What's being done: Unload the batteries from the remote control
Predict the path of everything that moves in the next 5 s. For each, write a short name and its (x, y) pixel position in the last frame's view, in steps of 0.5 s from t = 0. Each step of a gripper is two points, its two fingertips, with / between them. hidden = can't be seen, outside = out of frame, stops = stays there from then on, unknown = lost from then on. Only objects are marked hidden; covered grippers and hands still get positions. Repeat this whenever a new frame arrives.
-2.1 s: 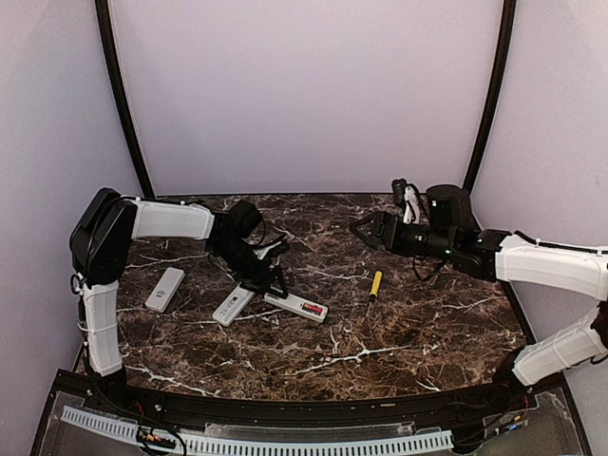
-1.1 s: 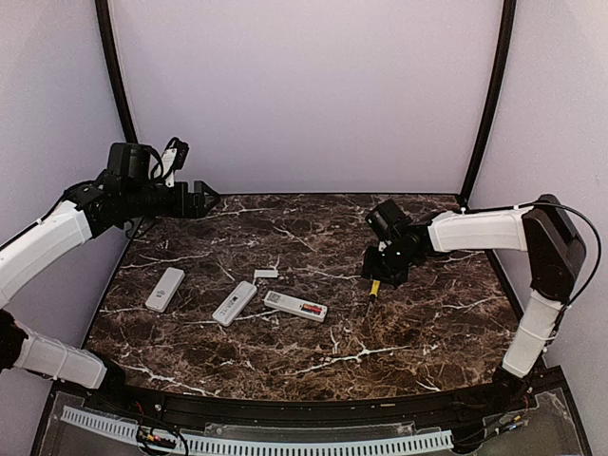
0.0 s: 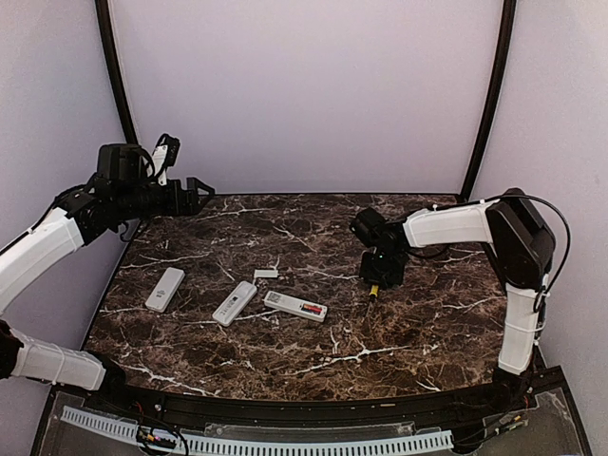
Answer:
yellow-handled screwdriver: (373, 293) (371, 279) (350, 235) (340, 221) (339, 219) (338, 217) (333, 219) (316, 236) (312, 246) (314, 244) (317, 242)
robot's left gripper: (184, 193)/(214, 192) (183, 192)/(210, 192) (266, 218)/(290, 220) (312, 237)/(333, 235) (330, 246)/(340, 245) (339, 248)/(340, 247) (325, 245)/(326, 245) (297, 270)/(297, 270) (294, 276)/(294, 276) (294, 275)/(294, 276) (290, 266)/(292, 275)
robot's right gripper: (373, 282)/(381, 283) (370, 264)/(374, 265) (346, 206)/(351, 208) (339, 200)/(344, 203) (337, 199)/(342, 201) (338, 198)/(343, 200) (350, 174)/(383, 186) (349, 205)/(366, 203) (329, 224)/(335, 223) (325, 225)/(327, 224) (328, 223)/(329, 223)

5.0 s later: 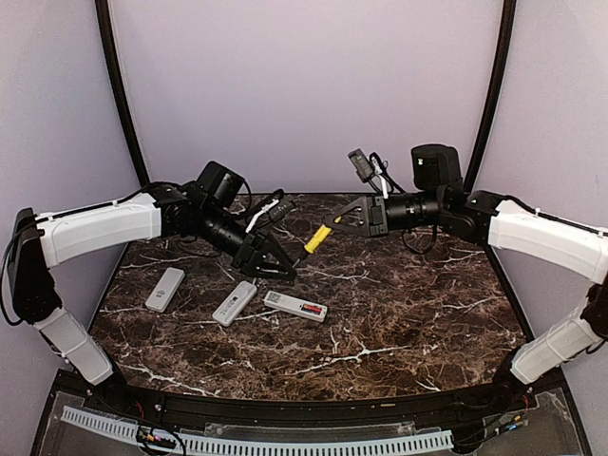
yellow-handled screwdriver: (315, 241) (339, 245) (346, 274) (344, 281) stops
robot's left gripper: (292, 268)/(293, 275) (258, 242)/(277, 245) (258, 276)/(276, 278) (260, 290)/(274, 292) (263, 295)/(274, 296) (264, 298)/(273, 299) stops
robot's right gripper: (326, 223)/(328, 223) (344, 230)/(349, 229) (353, 258)/(358, 259) (347, 269)/(353, 271) (349, 271)/(354, 272) (348, 271)/(354, 273) (348, 271)/(354, 272) (349, 267)/(355, 269) (348, 267)/(354, 269) (348, 270)/(353, 271) (348, 272)/(353, 274)

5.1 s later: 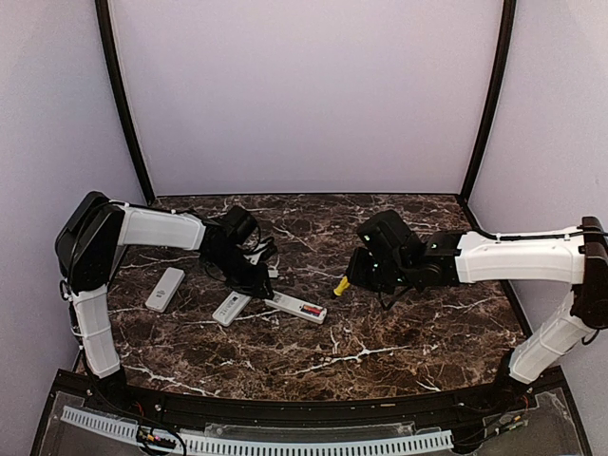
yellow-handled screwdriver: (342, 285) (345, 288) (347, 291) (352, 285) (354, 274) (352, 270) stops
robot's left gripper: (267, 298)/(273, 298) (267, 297)/(273, 298) (268, 298)/(273, 298) (271, 316)/(281, 315) (271, 300)/(291, 306) (269, 308)/(288, 321) (272, 311)/(283, 321) stops
robot's right gripper: (348, 272)/(354, 274) (347, 273)/(352, 276) (354, 277)/(358, 280) (366, 274)/(372, 277) (364, 259)/(369, 261) (359, 257)/(364, 259) (357, 258)/(362, 260) (360, 260)/(365, 262) (360, 252)/(365, 253) (358, 256)/(362, 257) (356, 255)/(360, 256)

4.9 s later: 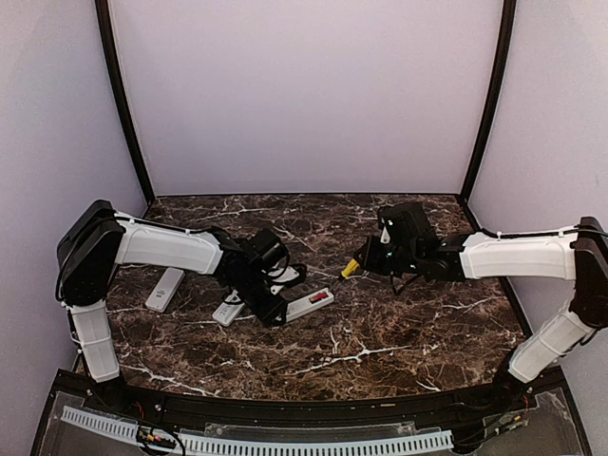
robot's left gripper: (273, 313)/(282, 321) (273, 313)/(282, 321) (273, 313)/(282, 321) (273, 313)/(282, 321) (273, 313)/(282, 321) (273, 313)/(282, 321) (273, 313)/(282, 321) (273, 313)/(282, 322) (274, 313)/(284, 323) (279, 294)/(299, 312) (280, 302)/(295, 318)

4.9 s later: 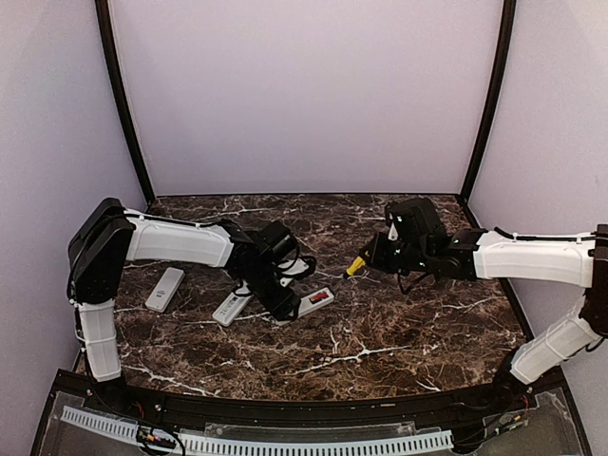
yellow-handled screwdriver: (353, 268) (357, 287) (361, 307) (363, 325) (361, 325) stops
white remote with open battery compartment: (304, 306) (305, 325) (305, 345) (306, 357) stops
robot's left gripper: (279, 301)/(296, 318) (287, 309)/(294, 319) (287, 350)/(290, 363) stops
robot's right gripper: (362, 252)/(367, 254) (374, 243)/(379, 245) (382, 274)/(386, 275) (368, 311)/(374, 312) (369, 307)/(374, 308) (366, 310)/(371, 310) (365, 310)/(370, 311) (362, 309)/(368, 310) (361, 313)/(366, 314) (365, 304)/(370, 304) (362, 309)/(367, 309)

